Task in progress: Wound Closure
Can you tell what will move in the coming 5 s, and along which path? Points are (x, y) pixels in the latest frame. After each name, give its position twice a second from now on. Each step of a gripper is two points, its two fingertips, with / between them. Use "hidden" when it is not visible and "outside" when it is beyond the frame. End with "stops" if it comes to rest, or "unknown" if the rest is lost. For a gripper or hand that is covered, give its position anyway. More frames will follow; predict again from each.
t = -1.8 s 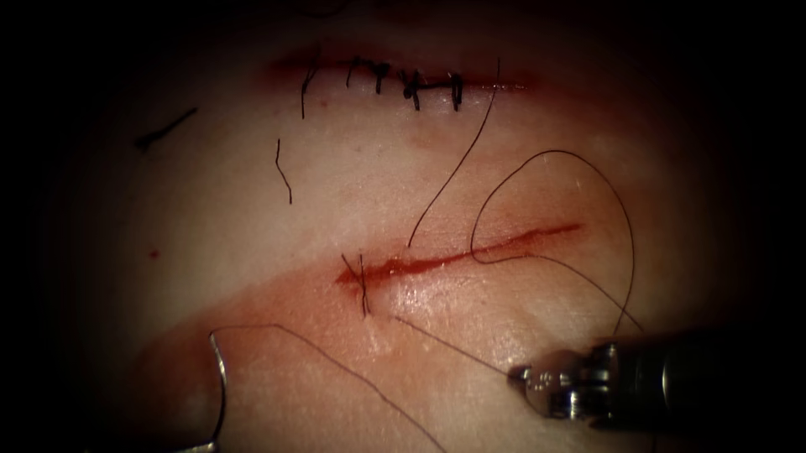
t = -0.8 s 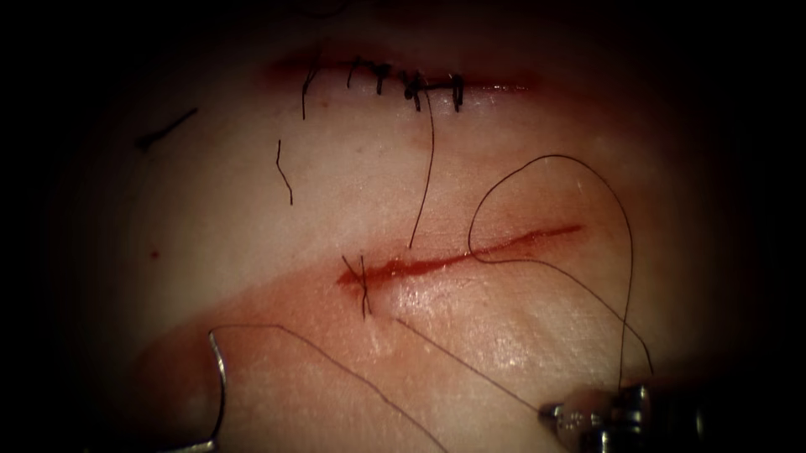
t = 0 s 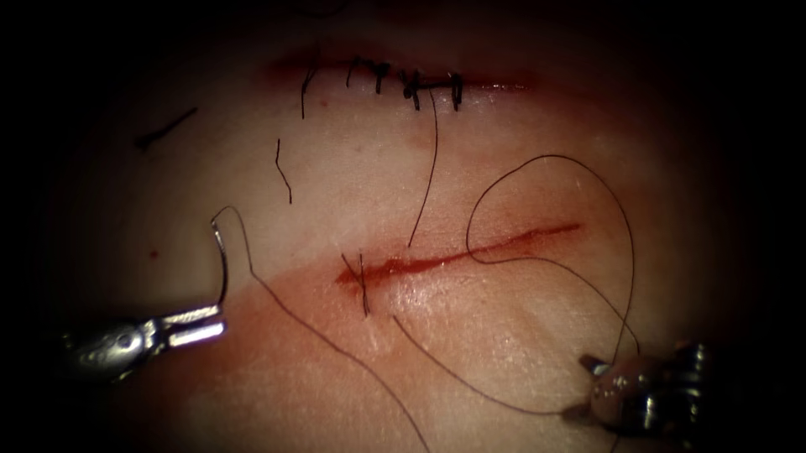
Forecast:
curved suture needle: (223, 271) (335, 415) stops
long black suture thread: (476, 277) (466, 294) (469, 297) (469, 297) (469, 297) (469, 297) (470, 297) (471, 297) stops
left gripper: (219, 310)/(223, 328) (191, 301)/(214, 413) (345, 248)/(371, 331) (453, 225)/(480, 293) (536, 252)/(557, 305) (577, 261)/(597, 305) (608, 261)/(630, 300) (627, 262)/(651, 299) (628, 262)/(654, 303) (626, 261)/(653, 305) (620, 258)/(637, 286)
right gripper: (581, 359)/(562, 414) (582, 360)/(562, 414) (651, 350)/(627, 408) (684, 375)/(661, 435) (666, 390)/(645, 450) (651, 400)/(631, 451) (639, 409)/(621, 451) (631, 416)/(613, 451) (627, 421)/(610, 451) (622, 426)/(606, 451) (619, 427)/(604, 451)

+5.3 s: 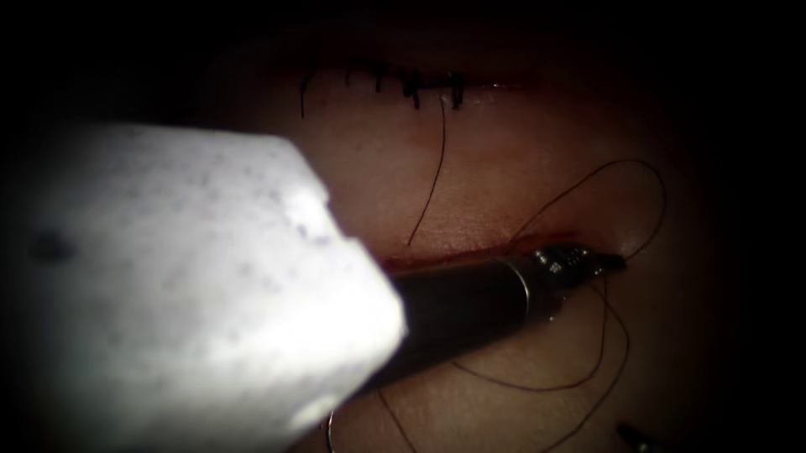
long black suture thread: (484, 294) (466, 281) (428, 270) (389, 260) (359, 243) (330, 229) (315, 216) (326, 226) (338, 235) (347, 253) (350, 269)
left gripper: (622, 259)/(625, 266) (600, 249)/(602, 258) (545, 250)/(547, 261) (491, 252)/(492, 263) (457, 238)/(458, 250) (440, 211)/(438, 228) (414, 172)/(413, 187) (413, 164)/(412, 177) (411, 155)/(411, 167) (403, 160)/(403, 170) (387, 188)/(387, 198)
right gripper: (617, 428)/(602, 451) (615, 424)/(600, 451) (578, 363)/(557, 403) (541, 303)/(515, 352) (463, 247)/(436, 306) (344, 281)/(322, 344) (312, 298)/(292, 360) (311, 309)/(293, 373) (309, 319)/(293, 386) (372, 285)/(350, 351) (420, 253)/(394, 315)

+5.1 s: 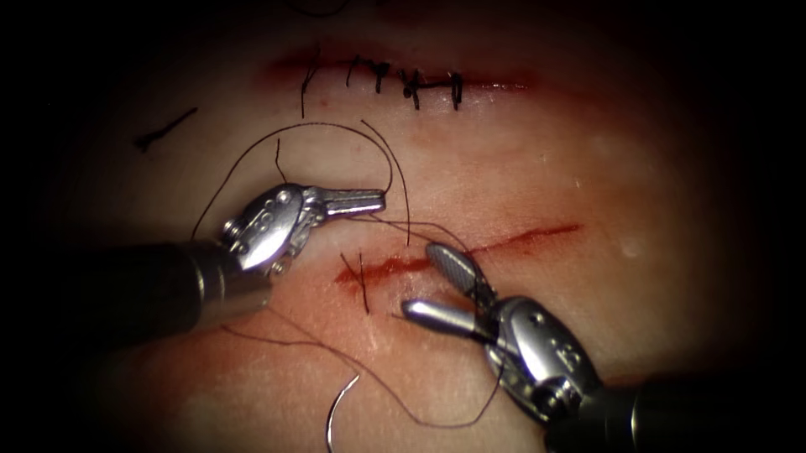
long black suture thread: (350, 272) (346, 293) (348, 312) (346, 321) (342, 314) (325, 294) (306, 257) (298, 245) (309, 257) (323, 273) (330, 284)
left gripper: (384, 195)/(384, 205) (361, 254)/(361, 264) (366, 318)/(366, 329) (370, 349)/(369, 360) (390, 364)/(389, 376) (395, 349)/(394, 363) (375, 263)/(374, 277) (312, 220)/(311, 233) (278, 219)/(277, 232) (259, 234)/(258, 249) (258, 287)/(256, 313)
right gripper: (428, 248)/(402, 308) (439, 234)/(412, 293) (437, 233)/(411, 291) (423, 229)/(398, 290) (392, 213)/(361, 270) (372, 235)/(343, 289) (368, 271)/(343, 325) (398, 281)/(373, 337) (427, 286)/(401, 345) (445, 286)/(419, 349) (431, 272)/(407, 331)

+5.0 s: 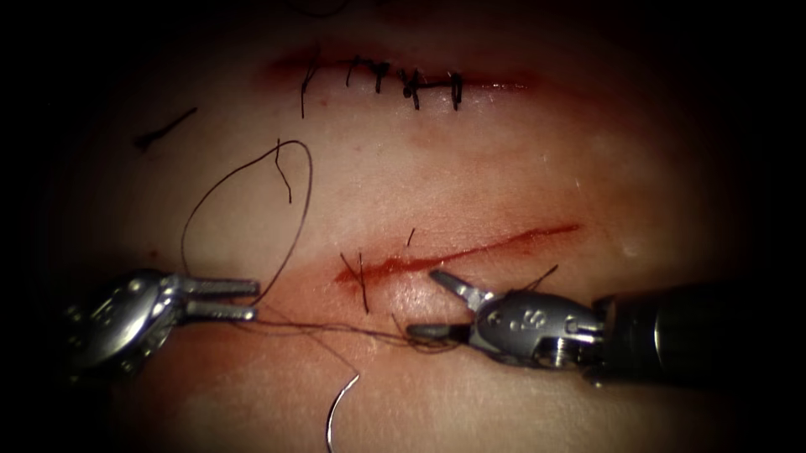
long black suture thread: (330, 284) (322, 303) (330, 297) (347, 296) (336, 301) (322, 308) (320, 322) (321, 326) stops
left gripper: (258, 287)/(256, 313) (179, 301)/(149, 429) (210, 283)/(188, 415) (193, 300)/(171, 430) (155, 327)/(128, 449) outside outside outside outside outside outside
right gripper: (431, 272)/(407, 331) (441, 274)/(418, 332) (443, 293)/(421, 357) (518, 299)/(500, 359) (610, 255)/(594, 311) (541, 155)/(518, 211) (468, 160)/(444, 212) (439, 185)/(418, 234) (424, 201)/(404, 249) (416, 209)/(395, 257) (407, 237)/(405, 244)

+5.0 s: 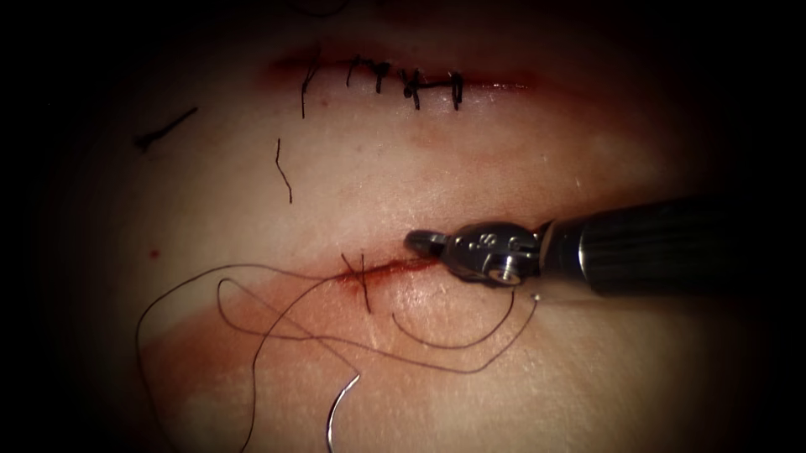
long black suture thread: (325, 330) (324, 328) (323, 326) (322, 322) (321, 320) (321, 320) (321, 320) (321, 320) (321, 320) (335, 322) (397, 319)
left gripper: outside outside outside outside outside (55, 272)/(88, 403) (161, 261)/(209, 364) (180, 252)/(230, 336) (185, 259)/(214, 325) (234, 296)/(235, 305) (415, 242)/(416, 255)
right gripper: (407, 237)/(405, 244) (413, 200)/(412, 208) (413, 168)/(412, 175) (409, 137)/(408, 145) (410, 104)/(389, 148) (457, 165)/(429, 227) (451, 261)/(426, 322) (437, 322)/(412, 382) (436, 349)/(412, 410) (449, 377)/(424, 436) (503, 405)/(480, 447)

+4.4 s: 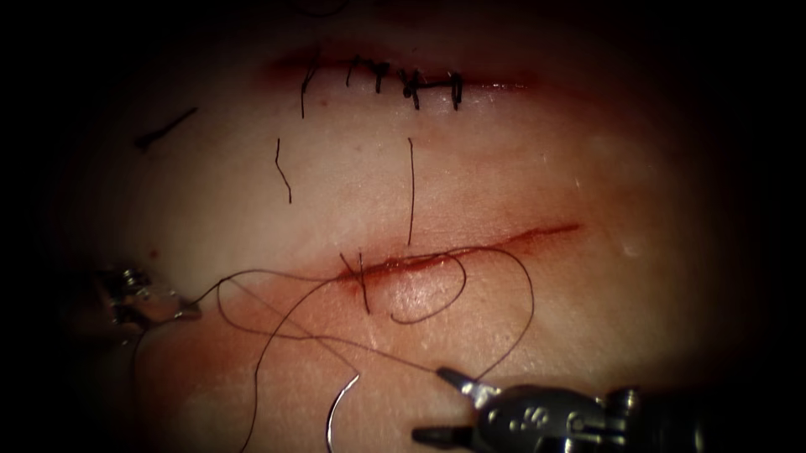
curved suture needle: (335, 415) (347, 413) (356, 411) (356, 411) (355, 411) (355, 411) (355, 411) (355, 411) (355, 411) (354, 413) (348, 421)
long black suture thread: (322, 322) (385, 319) (441, 317) (472, 316) (504, 315) (529, 311) (530, 297) (535, 294) (529, 292) (525, 291) (530, 300)
left gripper: (198, 307)/(199, 315) (379, 253)/(380, 265) (524, 210)/(525, 225) outside outside outside (714, 139)/(711, 215) (475, 208)/(485, 356) (400, 245)/(416, 362) (334, 285)/(352, 371) (302, 334)/(314, 390)
right gripper: (438, 371)/(413, 434) (492, 399)/(469, 445) (534, 422)/(513, 451) (527, 423)/(507, 451) (520, 424)/(501, 451) (547, 395)/(534, 420) (674, 276)/(686, 287) outside outside (572, 328)/(543, 390) (622, 311)/(608, 354)

